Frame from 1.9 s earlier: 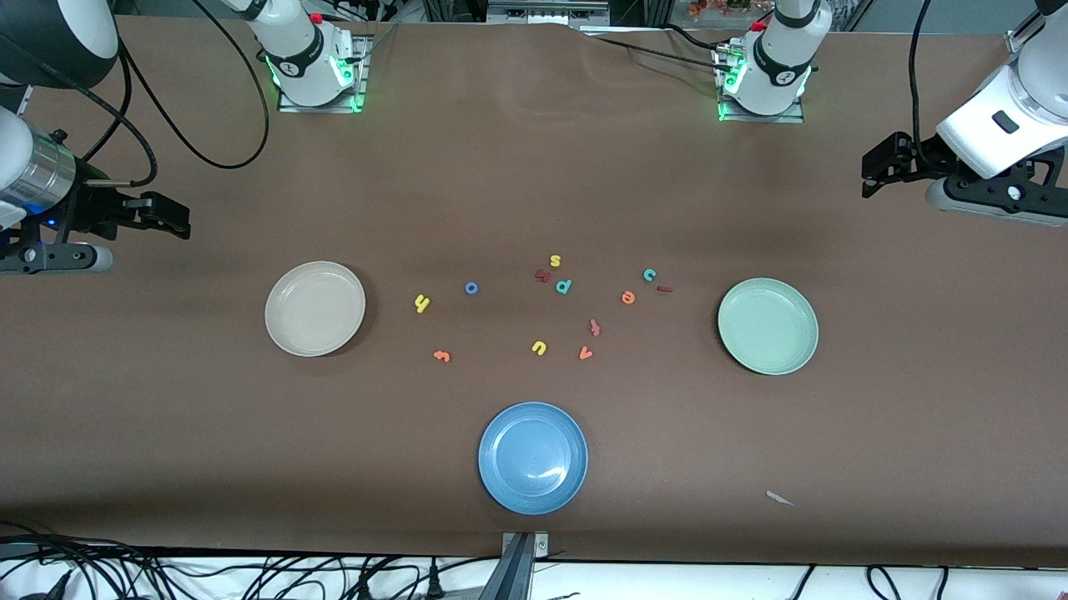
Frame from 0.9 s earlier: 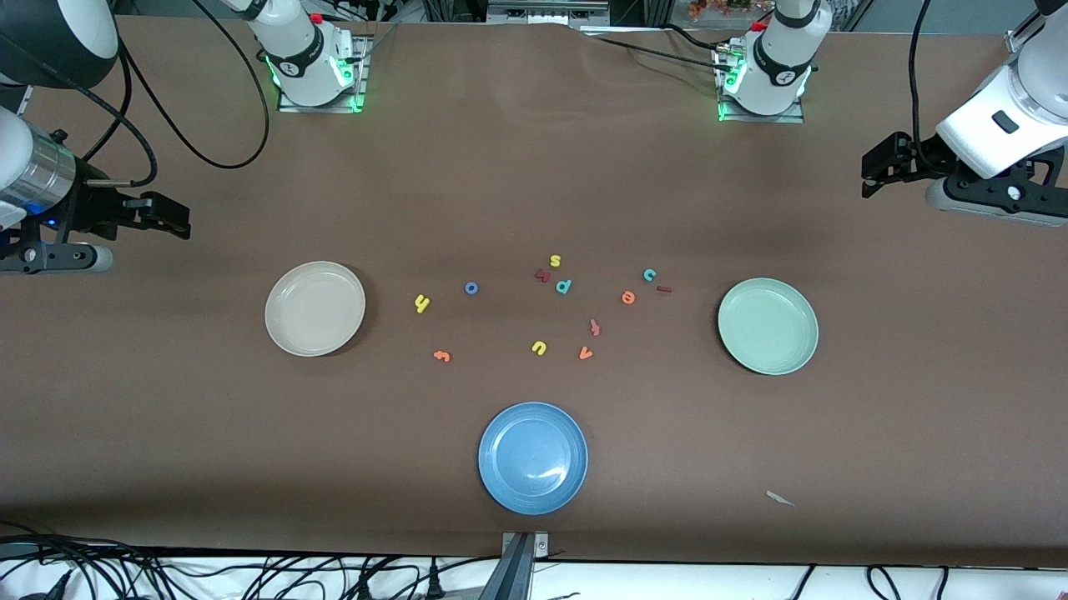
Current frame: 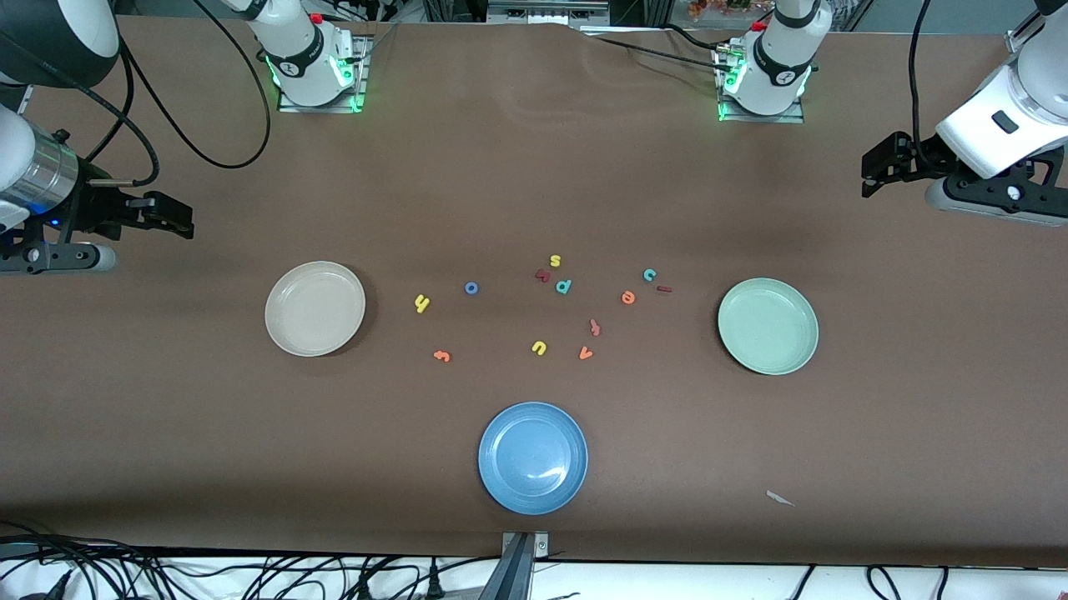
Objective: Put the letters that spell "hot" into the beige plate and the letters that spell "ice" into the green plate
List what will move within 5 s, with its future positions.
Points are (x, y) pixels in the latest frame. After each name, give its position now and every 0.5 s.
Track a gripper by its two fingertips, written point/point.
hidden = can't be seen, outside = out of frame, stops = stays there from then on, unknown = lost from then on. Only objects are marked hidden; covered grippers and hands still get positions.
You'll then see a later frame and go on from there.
robot's left gripper: (867, 190)/(937, 202) (867, 190)/(937, 202) (867, 190)/(937, 202) (866, 190)/(937, 202) (866, 190)/(936, 202) (858, 200)/(926, 212) (817, 239)/(880, 253) (723, 269)/(775, 290) (683, 276)/(724, 308) (668, 284)/(693, 324) (666, 279)/(682, 318)
robot's right gripper: (123, 234)/(189, 233) (124, 234)/(190, 233) (124, 234)/(190, 233) (127, 235)/(193, 234) (161, 244)/(222, 245) (221, 253)/(278, 261) (295, 264)/(344, 281) (368, 284)/(406, 309) (401, 295)/(433, 322) stops

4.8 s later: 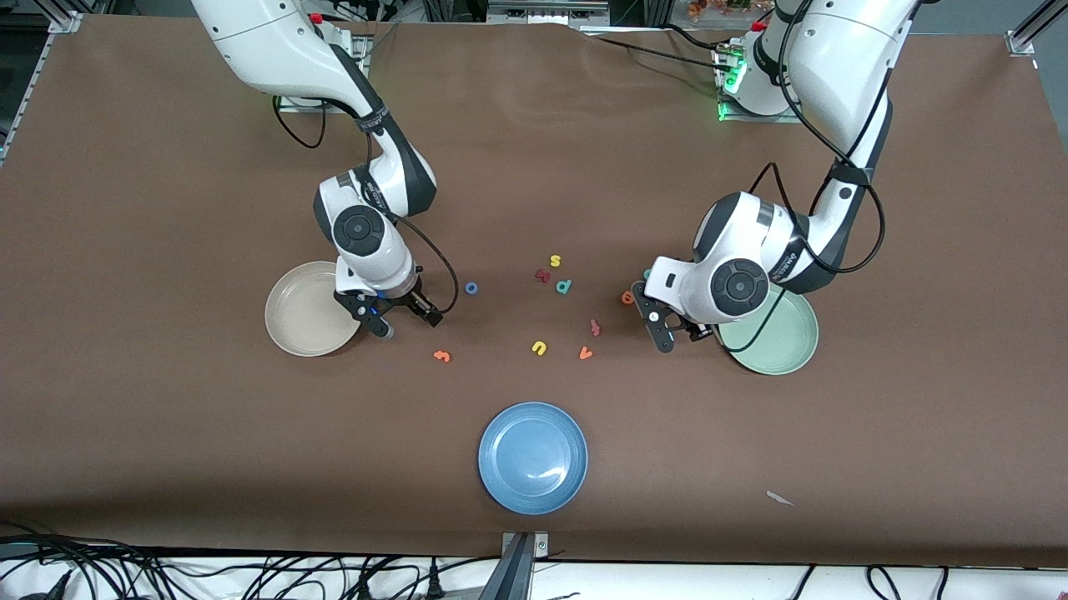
yellow letter h: hidden hidden (420, 303) (420, 303) (422, 308) (385, 308) (341, 306) (330, 307) hidden (330, 308) (330, 308)
robot's left gripper: (666, 281)/(684, 322) (666, 273)/(675, 309) (666, 274)/(671, 298) (662, 278)/(664, 293) (661, 281)/(663, 294) (661, 282)/(663, 296) (662, 287)/(663, 291) (676, 295)/(677, 299) (757, 327)/(758, 332) (777, 324)/(781, 337) (754, 299)/(771, 340)
robot's right gripper: (400, 293)/(431, 319) (405, 295)/(432, 318) (415, 296)/(437, 314) (421, 301)/(433, 311) (423, 303)/(432, 310) (388, 300)/(399, 305) (329, 298)/(341, 301) (313, 303)/(336, 307) (325, 304)/(370, 305) (377, 310)/(421, 299) (398, 339)/(437, 317)

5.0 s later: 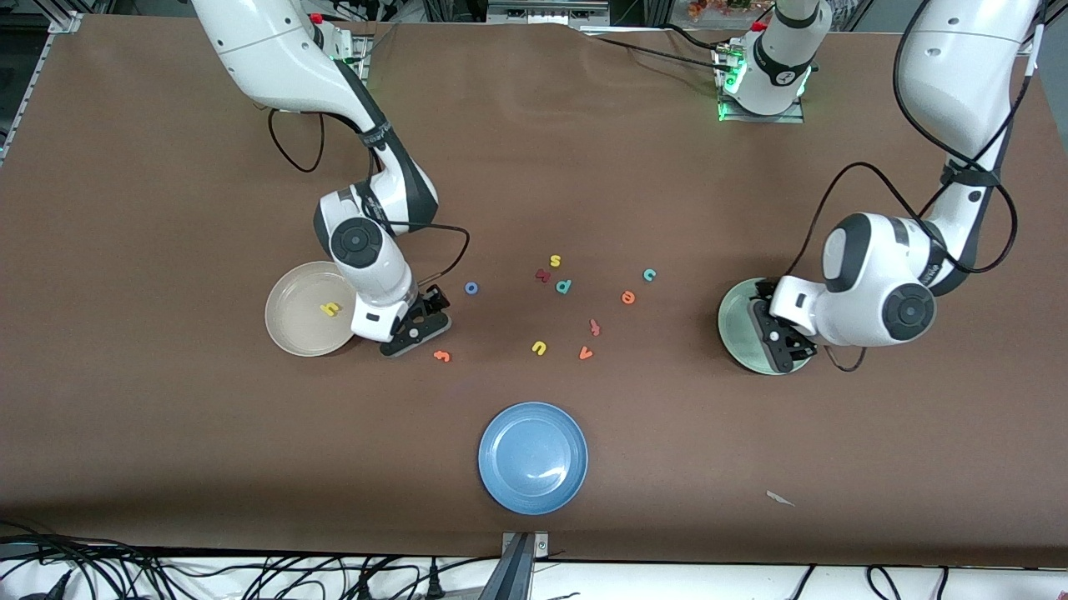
orange letter t: (442, 355) (442, 355) hidden hidden hidden hidden hidden (436, 345) (360, 332) hidden hidden
teal letter c: (649, 275) (649, 275) hidden hidden hidden hidden hidden hidden hidden hidden (739, 327)
robot's left gripper: (755, 300)/(771, 340) (690, 273)/(717, 309) (638, 257)/(669, 285) (639, 261)/(664, 283) (640, 264)/(659, 280) (645, 271)/(653, 277) (684, 295)/(692, 303) (743, 313)/(751, 322) (744, 314)/(756, 327) (706, 294)/(739, 325) (617, 263)/(656, 284)
robot's right gripper: (397, 338)/(437, 317) (413, 352)/(447, 323) (416, 360)/(448, 330) (424, 358)/(450, 334) (432, 359)/(455, 338) (436, 357)/(447, 346) (438, 356)/(444, 350) (436, 347)/(443, 341) (356, 330)/(364, 325) (321, 313)/(328, 310) (316, 311)/(341, 303)

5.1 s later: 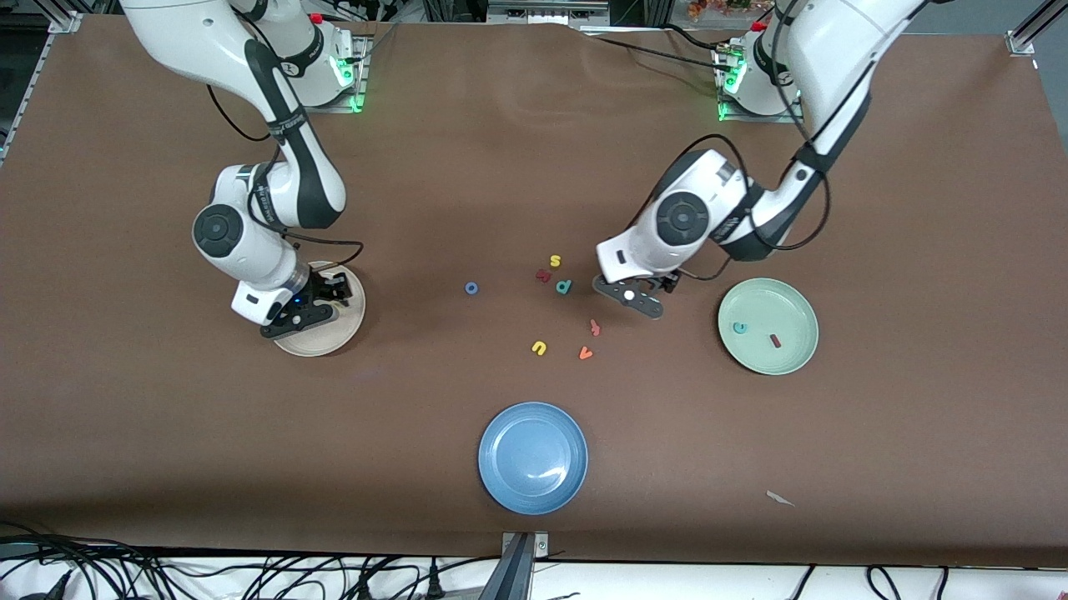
blue letter o: (471, 288) (471, 288) (471, 288) (471, 288) hidden hidden hidden hidden hidden hidden (315, 317)
robot's left gripper: (611, 263)/(650, 283) (615, 289)/(647, 303) (619, 292)/(644, 303) (625, 297)/(636, 302) (658, 311)/(670, 317) (703, 320)/(716, 325) (751, 317)/(763, 324) (762, 308)/(778, 316) (744, 295)/(784, 316) (752, 278)/(800, 303) (800, 258)/(860, 282)
robot's right gripper: (319, 311)/(347, 302) (386, 290)/(428, 290) (442, 277)/(481, 285) (445, 278)/(484, 286) (454, 280)/(489, 288) (460, 285)/(483, 290) (465, 287)/(479, 290) (463, 291)/(475, 293) (395, 309)/(408, 310) (324, 313)/(338, 312) (302, 312)/(319, 310)

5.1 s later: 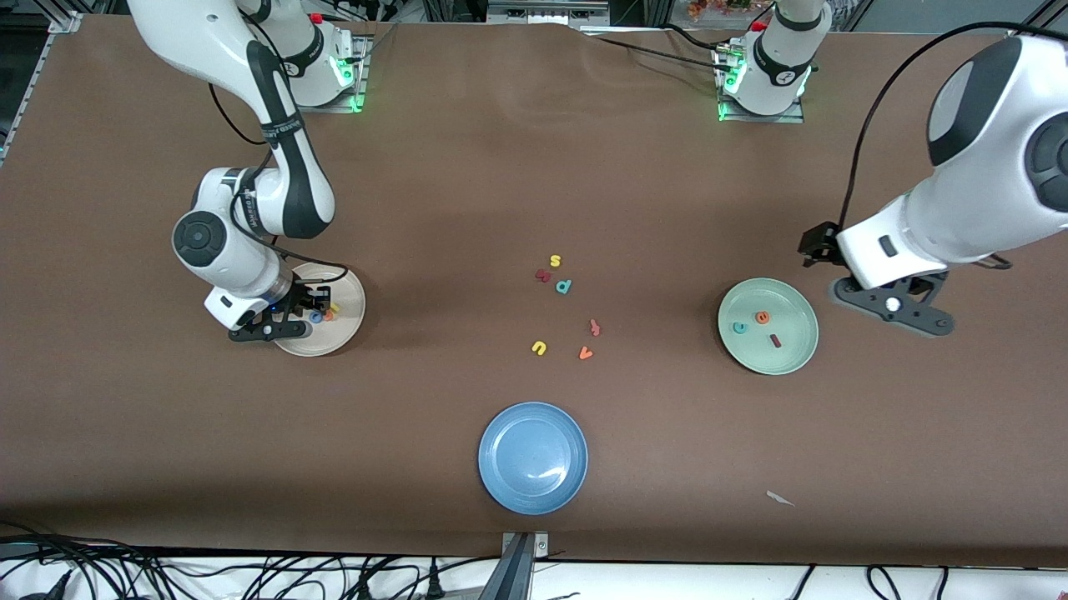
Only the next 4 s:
robot's left gripper: (809, 259)/(870, 282) (826, 243)/(891, 261) (839, 222)/(905, 237) (852, 222)/(917, 235) (862, 217)/(929, 226) (865, 214)/(932, 222) (864, 210)/(931, 217) stops
robot's right gripper: (302, 312)/(323, 310) (304, 309)/(350, 304) (297, 295)/(347, 292) (242, 298)/(294, 295) (159, 255)/(217, 255) (120, 199)/(184, 198) (120, 206)/(183, 205) stops

